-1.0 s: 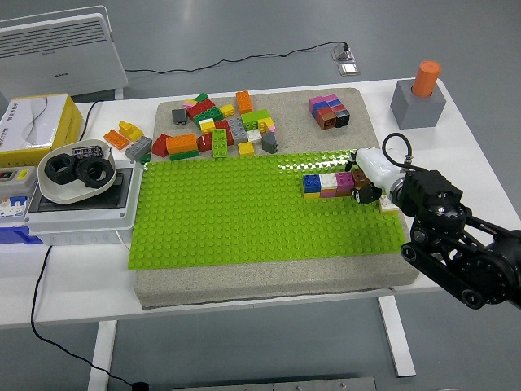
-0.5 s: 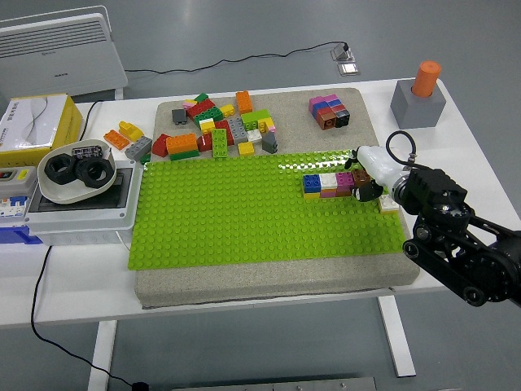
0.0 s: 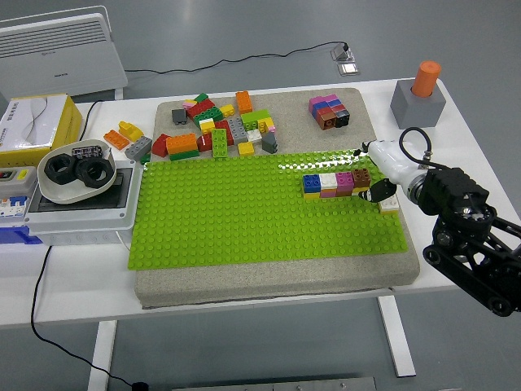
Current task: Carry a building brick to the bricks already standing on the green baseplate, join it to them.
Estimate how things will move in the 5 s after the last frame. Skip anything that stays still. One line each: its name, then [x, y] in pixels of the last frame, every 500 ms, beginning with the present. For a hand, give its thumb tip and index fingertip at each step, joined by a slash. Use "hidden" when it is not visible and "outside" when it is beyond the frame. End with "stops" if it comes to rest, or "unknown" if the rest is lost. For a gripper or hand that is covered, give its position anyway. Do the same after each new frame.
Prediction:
white and black robot hand: [360, 195]/[355, 154] [356, 203]/[361, 164] [349, 205]/[358, 171] [348, 209]/[359, 175] [346, 210]/[358, 177] [346, 209]/[358, 177] [346, 194]/[361, 165] [351, 173]/[370, 150] [373, 157]/[393, 139] [396, 145]/[412, 137] [402, 142]/[415, 137]

